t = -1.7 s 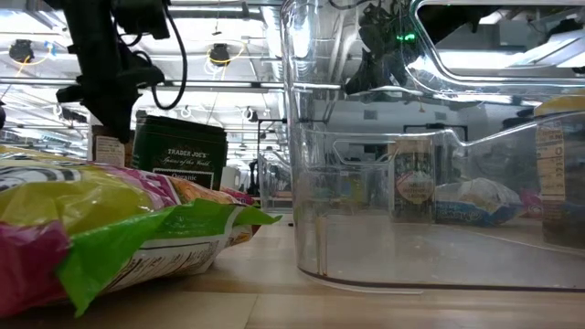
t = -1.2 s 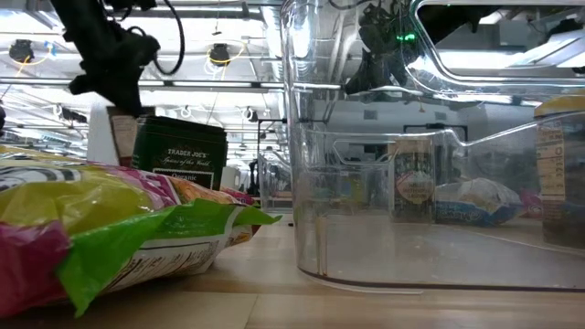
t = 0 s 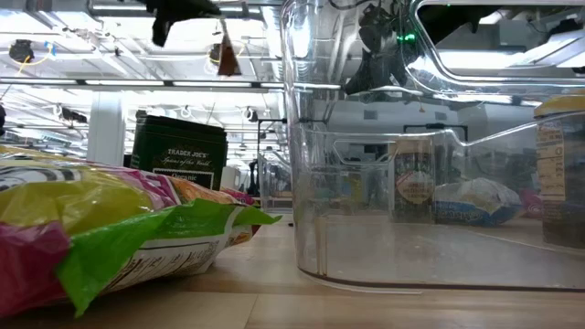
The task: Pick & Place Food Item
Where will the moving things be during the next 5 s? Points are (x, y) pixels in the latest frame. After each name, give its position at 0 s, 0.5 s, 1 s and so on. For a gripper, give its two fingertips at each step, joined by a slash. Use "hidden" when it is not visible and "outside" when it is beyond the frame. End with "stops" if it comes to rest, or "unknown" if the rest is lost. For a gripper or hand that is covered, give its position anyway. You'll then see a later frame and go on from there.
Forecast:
brown and white snack pouch: (228, 49) (260, 62) (283, 100) (290, 133) (291, 155) (285, 166) (282, 171) (280, 180) stops
robot's left gripper: (222, 13)/(222, 13) (260, 26)/(260, 26) (280, 74)/(280, 74) (287, 108)/(287, 108) (287, 129)/(287, 129) (279, 141)/(279, 141) (275, 145)/(275, 145) (278, 155)/(278, 155) (280, 156)/(280, 156) (280, 155)/(281, 155) (277, 155)/(283, 150)

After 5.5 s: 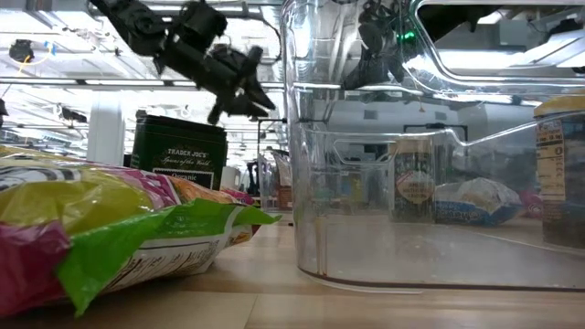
robot's left gripper: (269, 112)/(274, 106) (258, 75)/(259, 71) (223, 96)/(223, 96) (179, 156)/(179, 156) (155, 176)/(155, 176) (148, 180)/(148, 180) (147, 181)/(149, 179) (134, 188)/(143, 182) (133, 188)/(145, 181) (138, 199)/(149, 190) (143, 199)/(153, 190)

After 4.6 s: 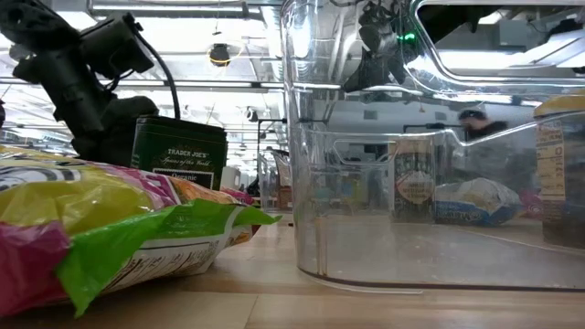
pink and yellow Maruchan ramen packet: (203, 203) (203, 203) (203, 203) (211, 198) (227, 176) (232, 111) (231, 94) (250, 79) (263, 76) (279, 75) (299, 75)
robot's left gripper: (137, 202)/(148, 193) (144, 198)/(152, 191) (147, 196)/(150, 193) (163, 185)/(163, 185) (200, 134)/(200, 133) (214, 68)/(214, 67) (215, 51)/(215, 51) (232, 40)/(231, 40) (253, 44)/(253, 44) (253, 32)/(253, 32) (284, 31)/(284, 31)
robot's right gripper: (344, 91)/(344, 91) (344, 91)/(344, 91) (344, 91)/(344, 91) (344, 91)/(344, 91) (344, 91)/(345, 91) (344, 91)/(344, 91) (341, 85)/(341, 86) (339, 81)/(339, 81) (330, 62)/(330, 63) (335, 40)/(334, 42) (340, 35)/(333, 48)

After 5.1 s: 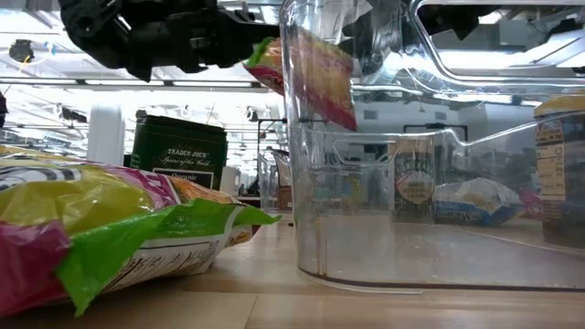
pink and yellow Maruchan ramen packet: (303, 75) (308, 74) (310, 74) (310, 75) (318, 87) (330, 93) (363, 124) (382, 149) (383, 159) (384, 169) (385, 174)
robot's right gripper: (344, 39)/(335, 54) (356, 45)/(343, 65) (356, 52)/(348, 63) (354, 60)/(354, 61) (360, 61)/(360, 61) (378, 72)/(378, 72) (397, 85)/(397, 86) (398, 92)/(398, 92) (401, 135)/(401, 135) (402, 126)/(402, 126) (409, 129)/(409, 129)

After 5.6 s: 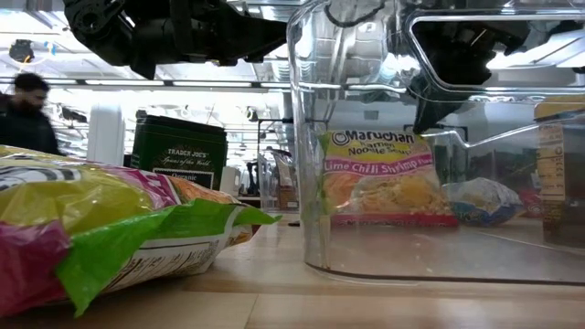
robot's left gripper: (296, 32)/(292, 30) (296, 33)/(292, 28) (277, 32)/(272, 22) (232, 63)/(230, 56) (221, 92)/(221, 88) (222, 92)/(222, 88) (234, 72)/(234, 68) (246, 40)/(247, 34) stops
robot's right gripper: (421, 132)/(415, 136) (412, 98)/(408, 104) (408, 111)/(407, 111) (409, 91)/(411, 91) (411, 92)/(414, 94) (403, 103)/(408, 107) (394, 112)/(410, 124) (392, 112)/(410, 124) (385, 103)/(404, 117) (384, 98)/(404, 112) (381, 98)/(400, 111)

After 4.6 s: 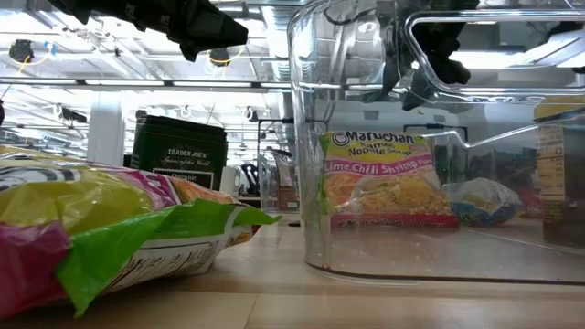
robot's left gripper: (246, 40)/(247, 34) (246, 40)/(247, 34) (246, 40)/(247, 34) (247, 40)/(247, 34) (248, 32)/(249, 26) (249, 29)/(250, 23) (250, 26)/(250, 19) stops
robot's right gripper: (383, 97)/(403, 111) (382, 98)/(400, 111) (381, 98)/(402, 111) (381, 108)/(408, 122) (372, 114)/(403, 129) (381, 107)/(412, 121) (377, 107)/(411, 112) (371, 108)/(406, 110) (374, 108)/(425, 108) (382, 130)/(436, 127) (377, 133)/(434, 131)

